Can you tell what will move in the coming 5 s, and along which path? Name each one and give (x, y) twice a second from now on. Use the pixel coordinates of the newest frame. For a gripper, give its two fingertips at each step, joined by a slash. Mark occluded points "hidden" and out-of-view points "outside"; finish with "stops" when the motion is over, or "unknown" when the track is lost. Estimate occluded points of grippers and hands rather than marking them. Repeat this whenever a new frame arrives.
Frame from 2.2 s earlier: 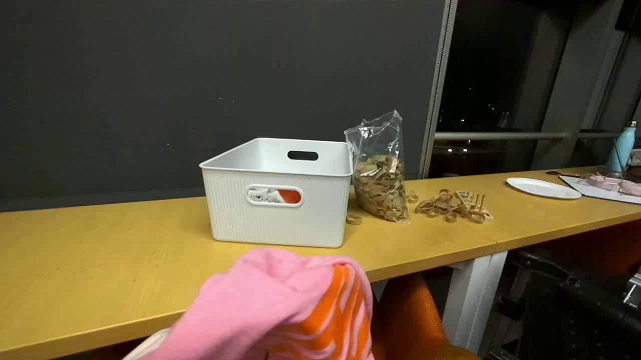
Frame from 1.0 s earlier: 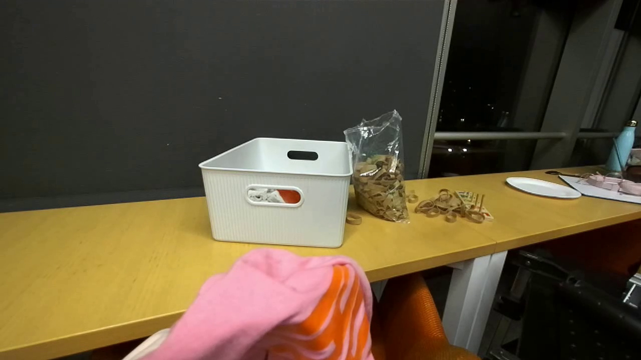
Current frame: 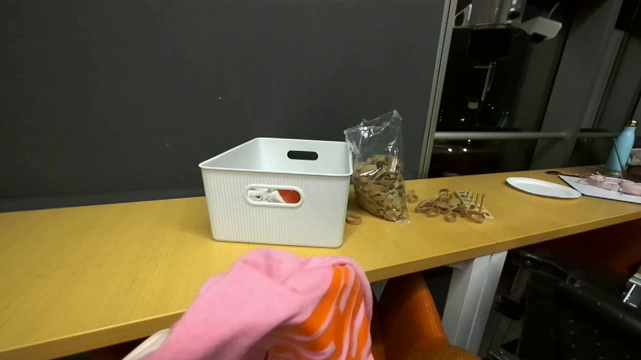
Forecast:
large clump of tan rubber bands: (439, 204) (439, 204) (439, 204) (439, 204) (439, 204) (438, 204) (437, 203) (436, 195) (434, 155) (433, 107) (408, 88)
gripper: (476, 111)/(472, 120) (474, 120)/(470, 130) (467, 131)/(461, 141) (448, 163)/(443, 176) (445, 188)/(442, 202) (439, 197)/(436, 210) (437, 205)/(436, 210) (436, 200)/(436, 201) (436, 168)/(435, 169) (431, 112)/(430, 113) (407, 86)/(406, 86)

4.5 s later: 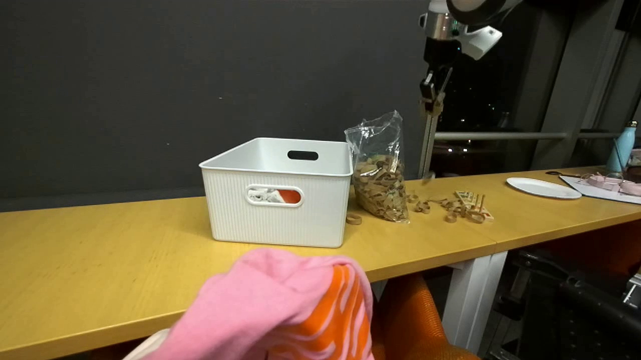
large clump of tan rubber bands: (433, 104) (406, 87) (390, 104) (376, 124) (385, 131) (396, 126) (403, 123) (403, 122) (398, 138) (389, 161) (386, 162)
gripper: (430, 109)/(429, 109) (405, 86)/(404, 87) (381, 99)/(381, 100) (375, 125)/(375, 127) (385, 137)/(384, 138) (396, 131)/(395, 132) (404, 128)/(403, 129) (403, 123)/(401, 125) (404, 116)/(395, 128) (402, 109)/(390, 127) (401, 103)/(389, 121)

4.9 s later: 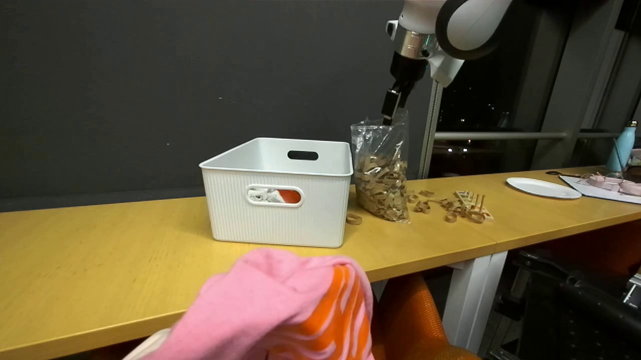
gripper: (399, 106)/(387, 124) (425, 99)/(411, 116) (478, 103)/(460, 116) (466, 132)/(451, 140) (467, 162)/(453, 168) (466, 178)/(444, 181) (454, 191)/(424, 188) (454, 195)/(422, 191) (456, 200)/(424, 196) (473, 210)/(439, 206) (476, 209)/(442, 205)

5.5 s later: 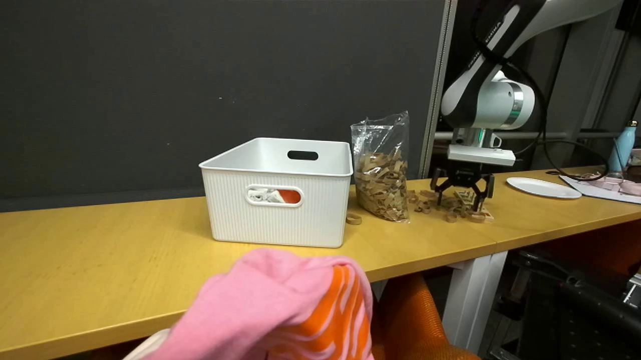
small clump of tan rubber bands: (459, 209) (457, 208) (455, 207) (454, 206) (445, 202) (434, 202) (430, 205) (429, 204) (427, 203) (428, 200) (436, 187)
gripper: (474, 210)/(440, 206) (470, 209)/(438, 204) (461, 213)/(447, 211) (453, 210)/(451, 210) (447, 200)/(445, 200) (434, 199)/(432, 199) (436, 202)/(422, 200) (444, 204)/(413, 200) (443, 210)/(411, 207) (437, 213)/(416, 211) (433, 212)/(429, 211)

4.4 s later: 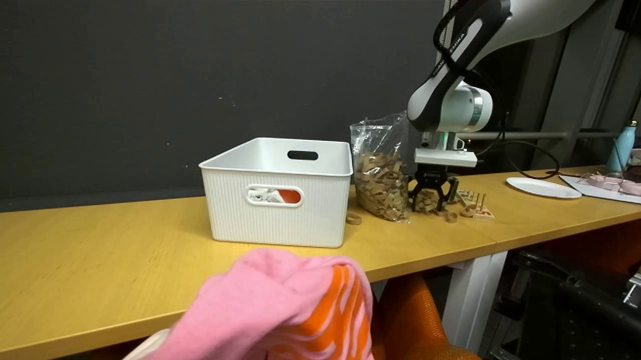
small clump of tan rubber bands: (427, 202) (435, 190) (442, 177) (450, 150) (451, 99) (416, 94) (398, 114) (383, 126) (380, 141) (380, 149) (381, 153)
gripper: (438, 214)/(414, 211) (433, 212)/(427, 212) (435, 200)/(432, 199) (455, 159)/(452, 159) (451, 99)/(447, 98) (410, 98)/(407, 98) (394, 115)/(391, 115) (379, 127)/(376, 127) (382, 130)/(372, 130) (392, 123)/(364, 124) (421, 90)/(386, 91)

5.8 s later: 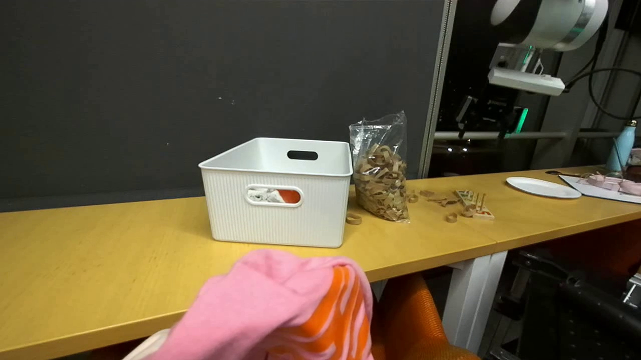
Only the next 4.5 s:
tan rubber band: (435, 201) (435, 201) (435, 201) (435, 201) (436, 200) (433, 197) (430, 193) (426, 192) (422, 193) (418, 193)
gripper: (497, 144)/(463, 137) (479, 177)/(447, 171) (468, 190)/(438, 185) (461, 197)/(432, 191) (452, 202)/(428, 198) (443, 202)/(435, 201) (433, 193)/(432, 192) (421, 179)/(420, 179) (411, 185)/(410, 184) (416, 189)/(403, 187)

